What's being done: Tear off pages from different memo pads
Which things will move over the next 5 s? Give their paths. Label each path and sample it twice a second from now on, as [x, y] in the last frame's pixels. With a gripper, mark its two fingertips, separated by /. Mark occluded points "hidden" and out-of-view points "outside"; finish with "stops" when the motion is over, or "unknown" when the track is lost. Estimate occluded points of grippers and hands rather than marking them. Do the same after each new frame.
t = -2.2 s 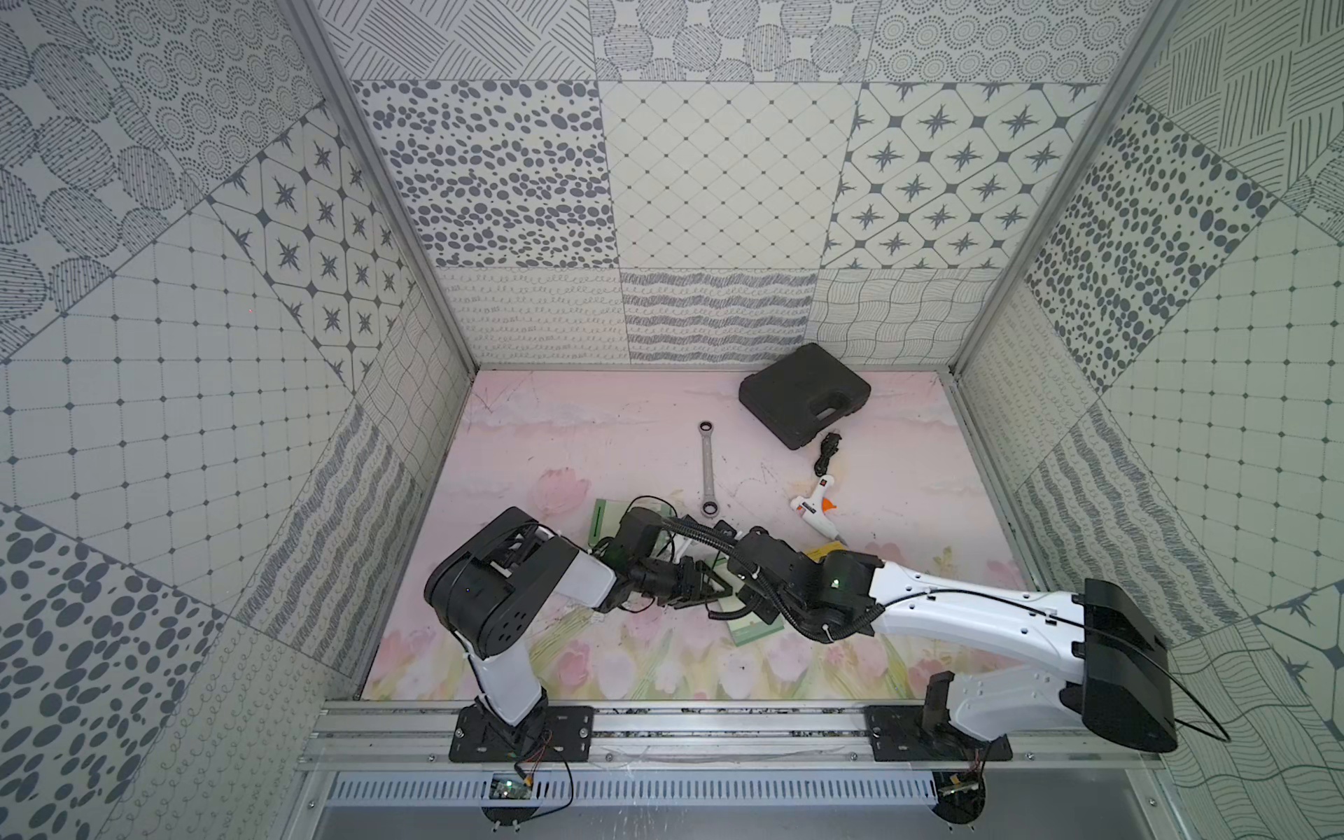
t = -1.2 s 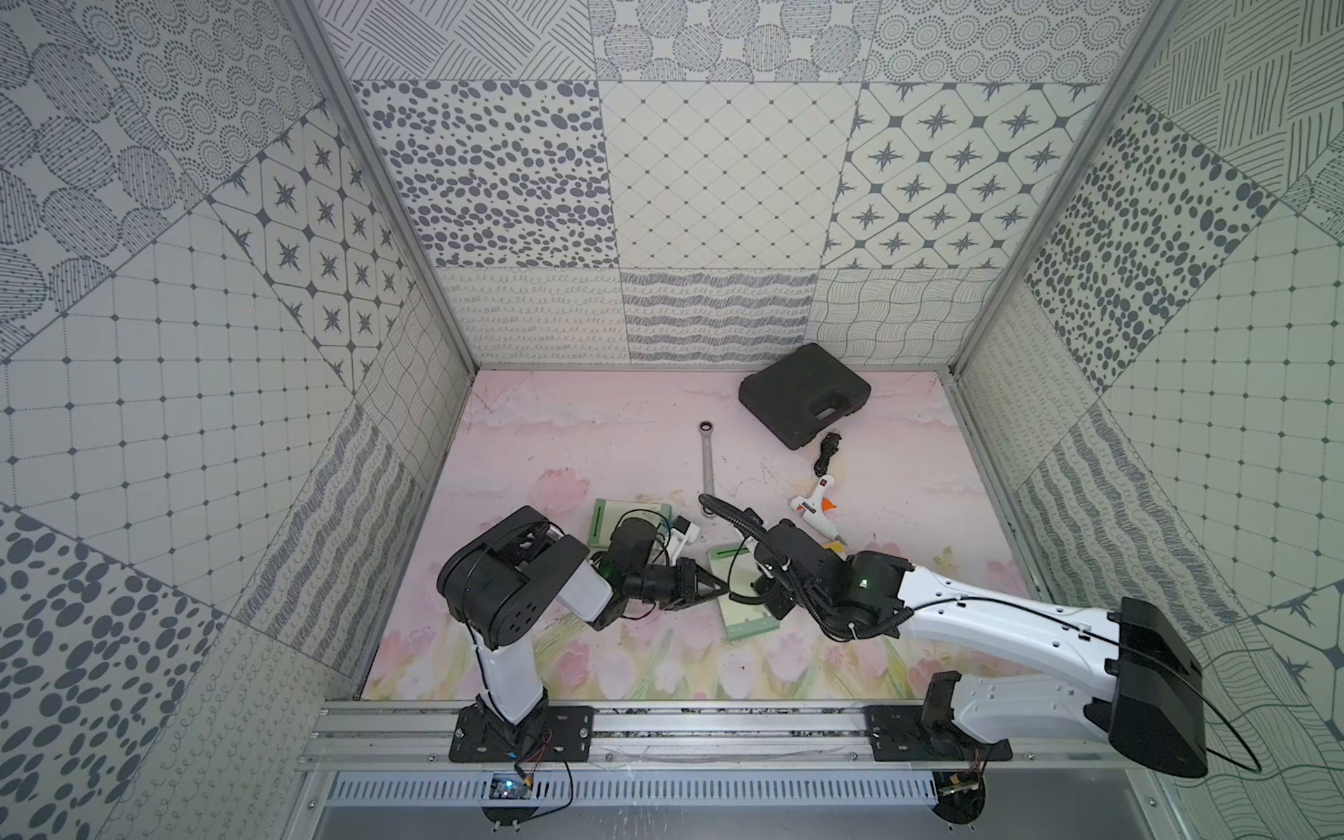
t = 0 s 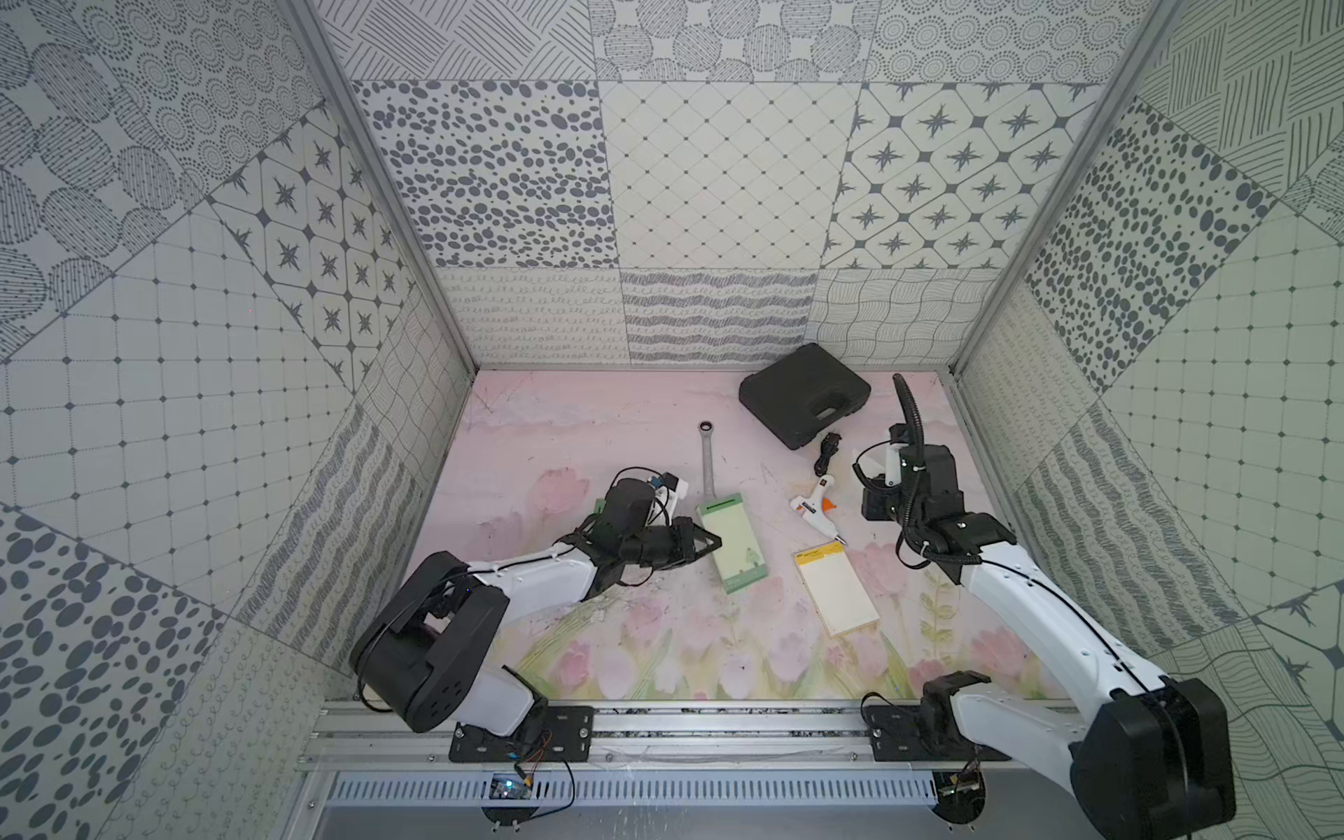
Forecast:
green memo pad: [733, 542] [731, 484] [730, 462] stops
cream memo pad with yellow binding: [836, 588] [836, 588] [836, 588] [836, 588] [836, 588] [811, 602] [785, 617] stops
robot's left gripper: [716, 543]/[720, 542] [719, 477]/[723, 475] [718, 459]/[722, 457] [717, 452]/[728, 447] [690, 462]/[714, 454] [675, 517]/[699, 510] [665, 566]/[688, 560] [679, 596]/[701, 591] [693, 593]/[713, 590] stops
robot's right gripper: [874, 481]/[875, 481] [887, 471]/[888, 471] [871, 466]/[918, 453] [858, 469]/[901, 478] [809, 536]/[851, 545] [791, 582]/[837, 586] [760, 599]/[804, 598] [764, 602]/[795, 597] [761, 638]/[798, 627] [756, 651]/[802, 635] [764, 650]/[802, 636]

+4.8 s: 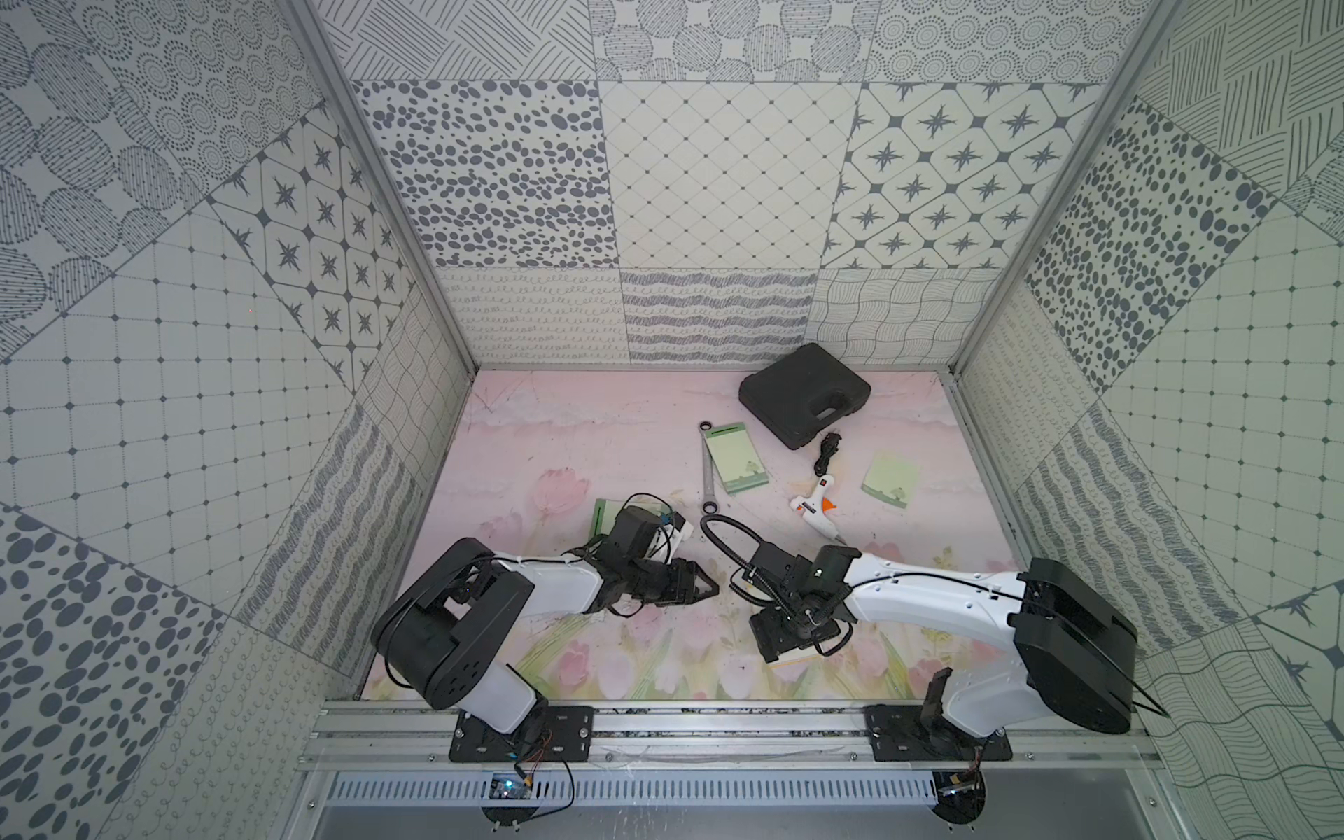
robot's right gripper: [761, 651]/[803, 635] [769, 648]/[803, 636] [772, 647]/[803, 636] [769, 648]/[792, 639] [752, 651]/[769, 645] [754, 657]/[770, 653] [760, 657]/[766, 655] [761, 650]/[762, 649] [757, 642]/[774, 639] [752, 652]/[762, 650] [755, 656]/[763, 654]

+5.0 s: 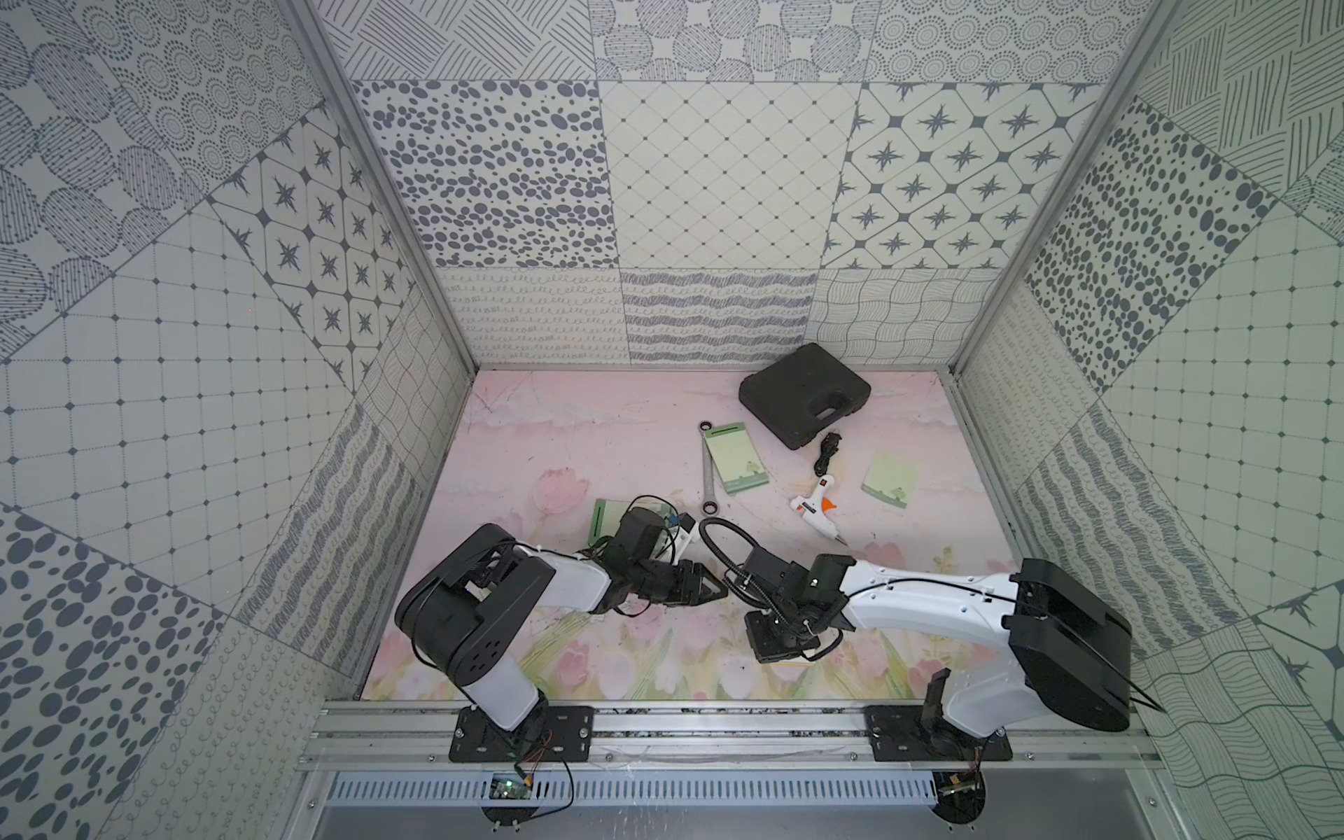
cream memo pad with yellow binding: [785, 617] [785, 617] [785, 617] [785, 617] [785, 617] [785, 617] [775, 612] [760, 600] stops
robot's left gripper: [711, 595]/[726, 594] [711, 595]/[726, 594] [711, 595]/[727, 594] [710, 605]/[725, 604] [715, 615]/[728, 614] [728, 618]/[745, 617] [742, 614]/[758, 612] [725, 599]/[740, 595] [701, 610]/[716, 607] stops
robot's right gripper: [755, 656]/[763, 654] [758, 656]/[759, 656] [760, 654]/[761, 654] [761, 652]/[762, 651] [756, 650]/[775, 647] [786, 623]/[833, 630] [761, 619]/[799, 624] [744, 593]/[781, 595] [748, 607]/[772, 601] [744, 630]/[762, 621] [739, 637]/[751, 630]

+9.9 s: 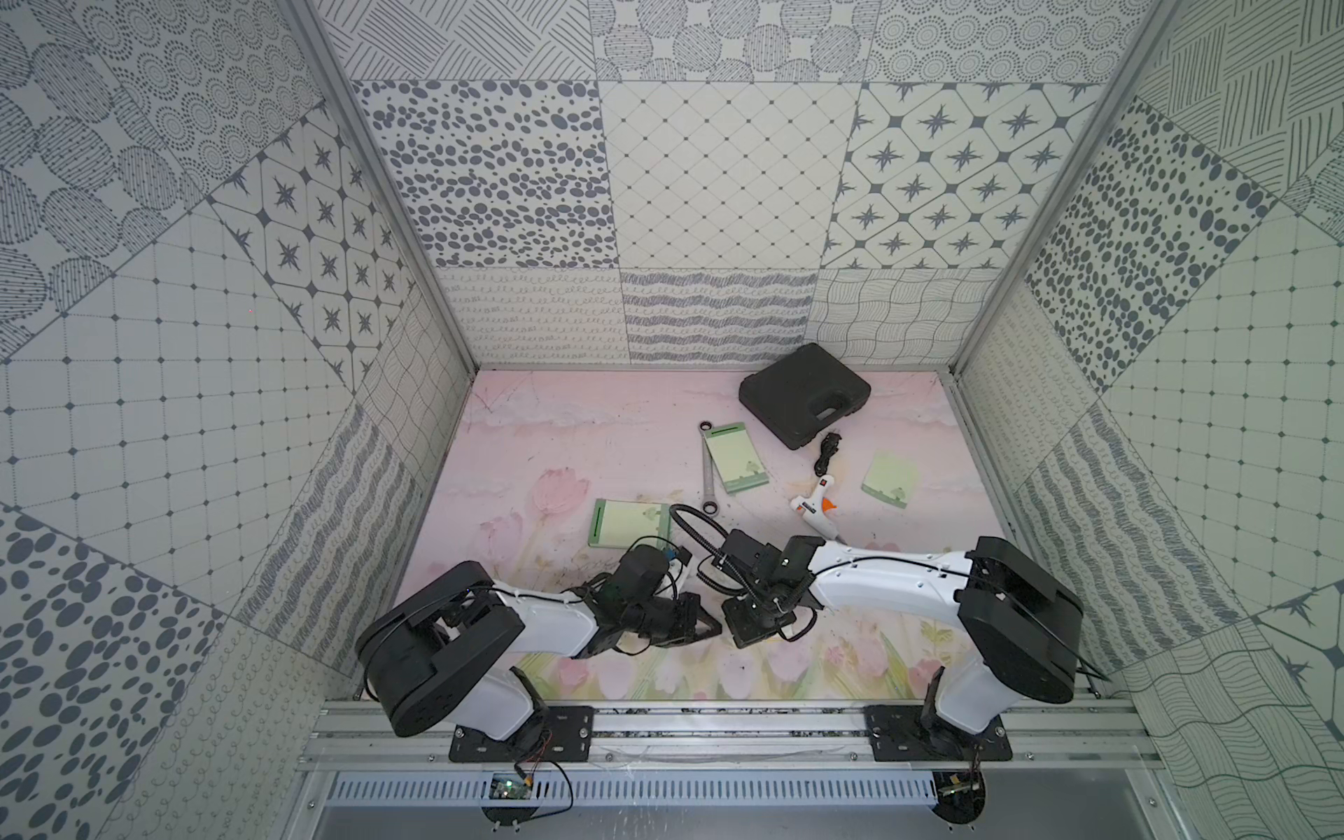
robot's left gripper: [720, 630]/[721, 630] [721, 627]/[726, 626] [729, 627]/[729, 627] [719, 630]/[736, 626] [727, 623]/[749, 619] stops
robot's right gripper: [738, 637]/[739, 637] [739, 628]/[740, 627] [742, 628]/[743, 627] [739, 620]/[779, 612] [762, 606]/[808, 614] [744, 603]/[786, 611] stops

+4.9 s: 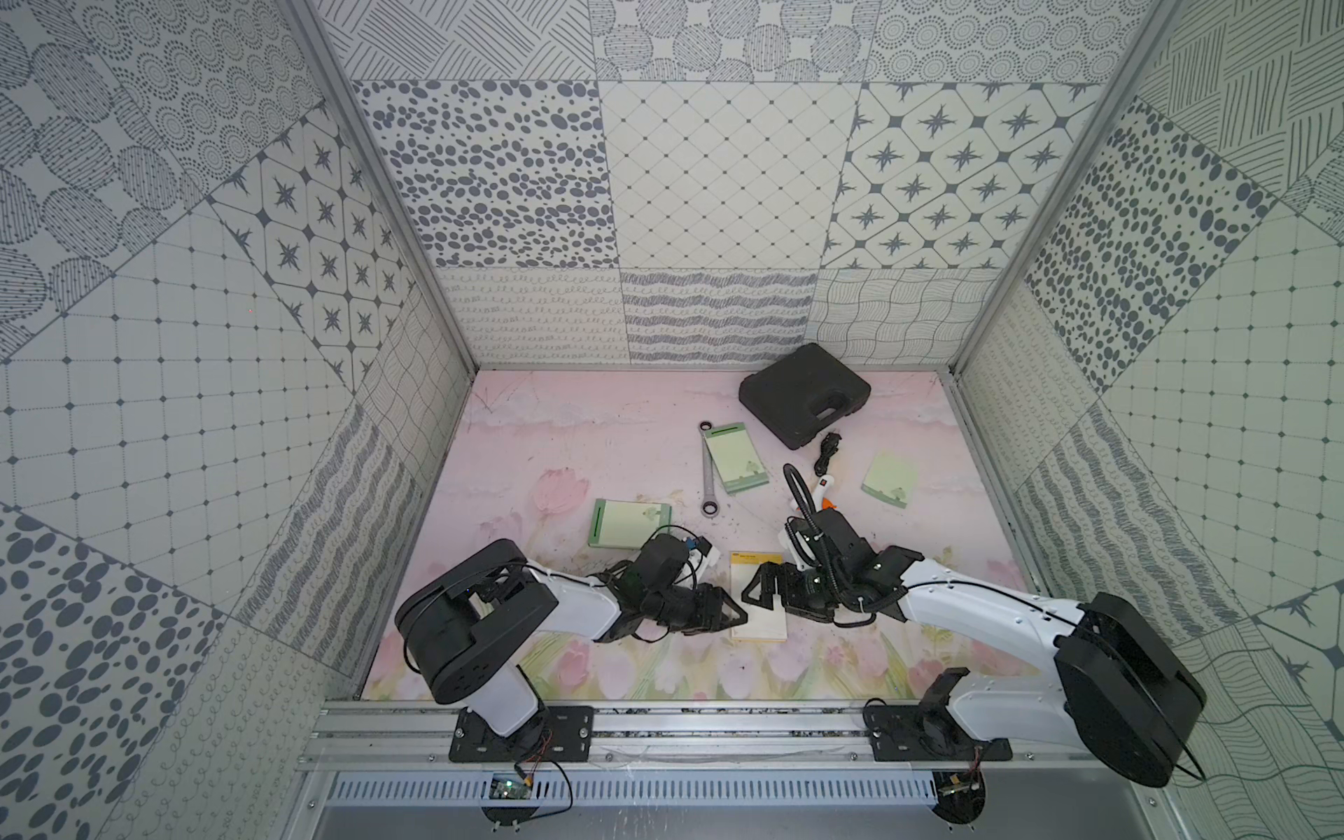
robot's left gripper: [728, 622]/[746, 620] [729, 623]/[747, 620] [731, 622]/[748, 620] [731, 623]/[748, 620] [732, 623]/[750, 621] [733, 623]/[750, 621] [719, 620]/[737, 620] [692, 622]/[704, 620] [677, 622]/[690, 619] [680, 620]/[693, 617] [689, 620]/[702, 616]

